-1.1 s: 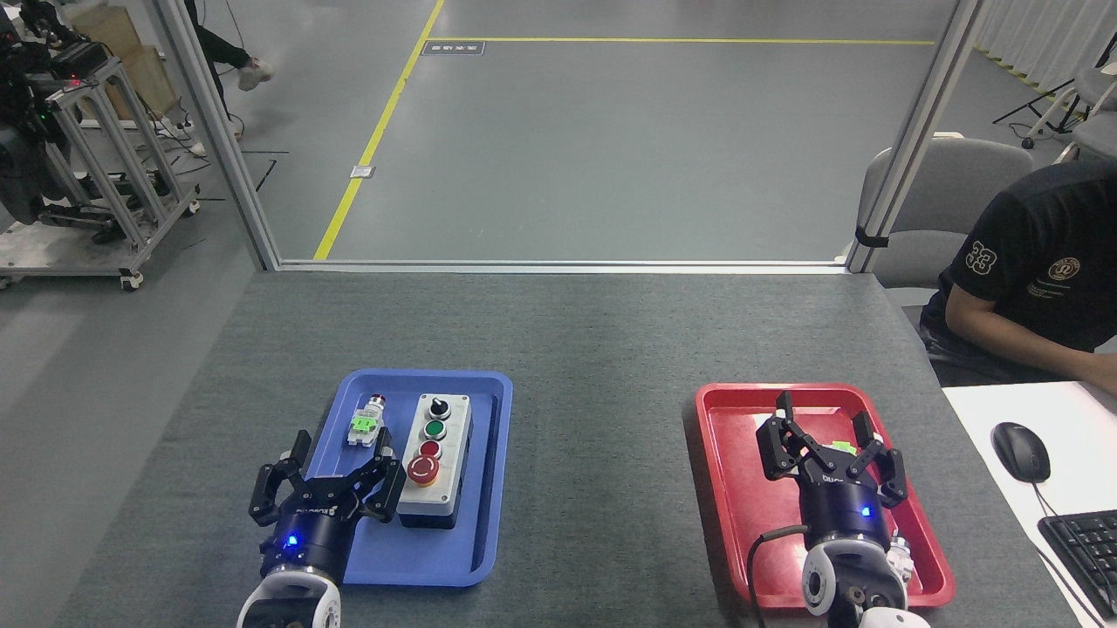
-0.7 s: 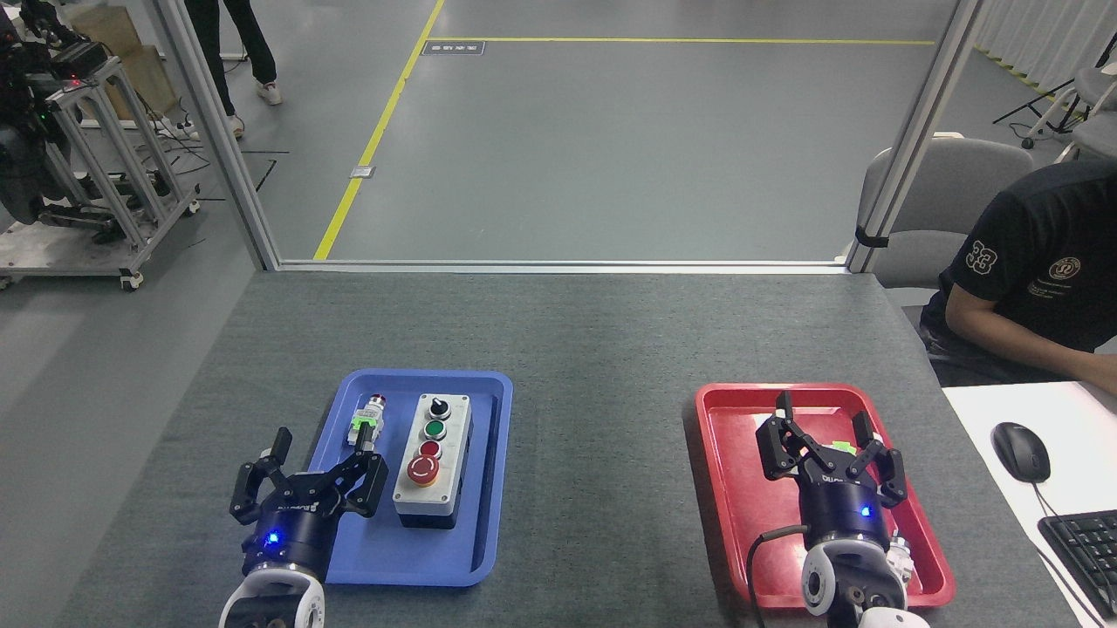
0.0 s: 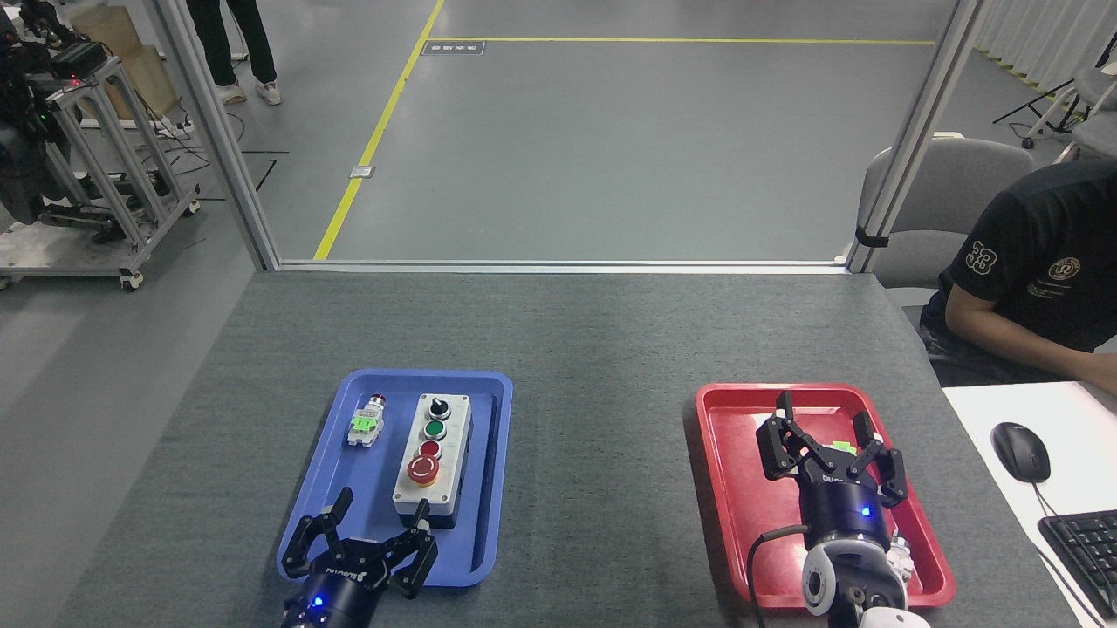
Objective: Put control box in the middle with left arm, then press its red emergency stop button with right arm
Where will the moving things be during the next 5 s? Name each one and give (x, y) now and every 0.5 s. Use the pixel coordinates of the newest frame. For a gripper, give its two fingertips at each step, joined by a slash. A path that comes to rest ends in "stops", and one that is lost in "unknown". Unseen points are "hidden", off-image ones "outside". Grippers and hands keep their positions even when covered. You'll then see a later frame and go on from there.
grey control box with buttons: (433, 459) (433, 459) (433, 459) (430, 456) (431, 435) (476, 407) (577, 423) (617, 468) (625, 484) stops
robot's left gripper: (355, 490)/(425, 501) (371, 490)/(438, 498) (391, 477)/(456, 483) (391, 469)/(454, 473) (431, 460)/(431, 460) (441, 400)/(441, 400) (584, 442)/(584, 442) (597, 482)/(644, 507) (564, 479)/(626, 513) (383, 422)/(449, 439) (315, 393)/(381, 396)
robot's right gripper: (850, 412)/(780, 396) (849, 408)/(779, 392) (850, 405)/(779, 389) (851, 405)/(780, 390) (854, 405)/(783, 389) (855, 404)/(783, 389) (860, 405)/(788, 390) (874, 401)/(815, 386) (815, 373)/(815, 373) (662, 404)/(662, 404) (601, 452)/(601, 452)

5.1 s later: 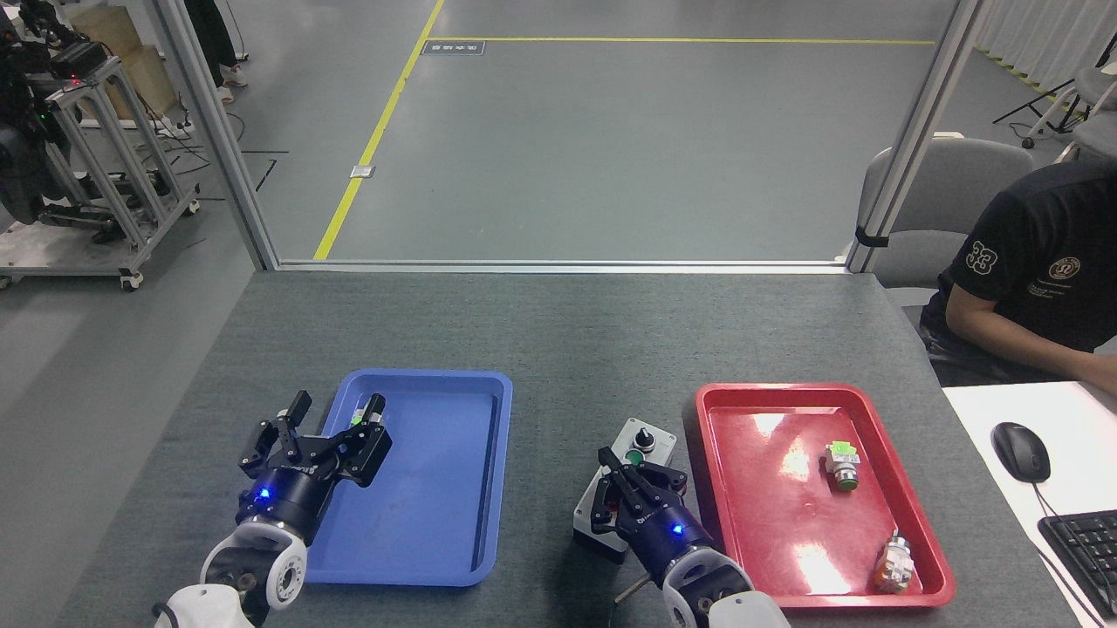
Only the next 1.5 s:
robot's left gripper: (313, 393)/(379, 397) (298, 395)/(364, 396) (299, 398)/(366, 399) (311, 443)/(376, 444)
robot's right gripper: (597, 454)/(597, 454) (577, 460)/(577, 460) (624, 426)/(564, 454) (794, 377)/(731, 369)

